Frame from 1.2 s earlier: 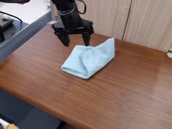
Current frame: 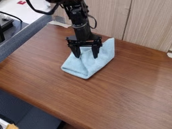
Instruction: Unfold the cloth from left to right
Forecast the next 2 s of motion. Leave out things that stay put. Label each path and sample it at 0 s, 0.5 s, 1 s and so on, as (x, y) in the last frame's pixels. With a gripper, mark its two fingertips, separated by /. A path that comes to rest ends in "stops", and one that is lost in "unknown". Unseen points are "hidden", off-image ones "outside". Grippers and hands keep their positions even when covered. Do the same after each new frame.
light blue cloth: (88, 59) (88, 59) (89, 59) (92, 61) (94, 64)
black robot gripper: (78, 58)/(96, 58) (81, 58)/(90, 59) (88, 57)/(93, 58) (98, 64)/(103, 65) (103, 74)/(110, 75)

